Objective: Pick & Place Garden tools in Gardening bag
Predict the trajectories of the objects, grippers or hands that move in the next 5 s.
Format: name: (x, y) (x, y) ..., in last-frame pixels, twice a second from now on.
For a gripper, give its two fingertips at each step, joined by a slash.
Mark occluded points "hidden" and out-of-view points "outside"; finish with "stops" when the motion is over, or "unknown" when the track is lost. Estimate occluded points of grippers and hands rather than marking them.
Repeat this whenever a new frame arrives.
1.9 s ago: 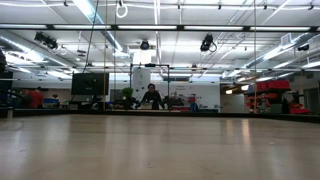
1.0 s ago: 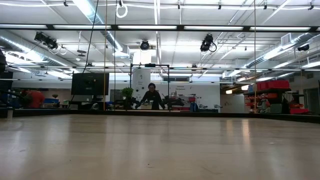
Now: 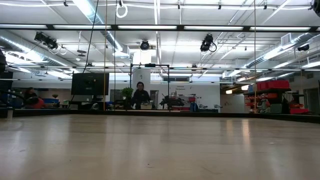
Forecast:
robot's right gripper: outside outside outside outside outside outside outside outside outside outside (204, 2)/(204, 2)

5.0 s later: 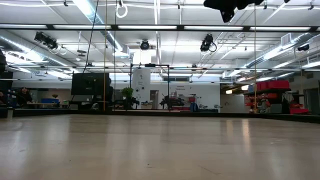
robot's right gripper: (204, 2)/(204, 2) (213, 17)/(213, 17) (227, 29)/(227, 29) (236, 38)/(236, 38) (243, 32)/(242, 32) (248, 32)/(248, 32) (250, 33)/(250, 33) (254, 33)/(254, 34) (255, 36)/(254, 36) (255, 42)/(254, 42) (255, 42)/(254, 42)

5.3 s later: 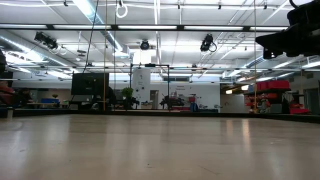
robot's left gripper: outside outside outside outside outside outside outside outside outside outside (86, 15)/(83, 9)

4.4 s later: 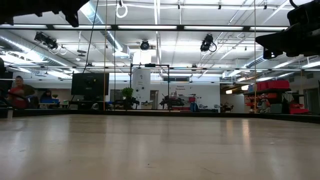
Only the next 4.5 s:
robot's left gripper: outside (87, 13)/(83, 7) (85, 20)/(81, 14) (84, 30)/(79, 24) (83, 43)/(78, 38) stops

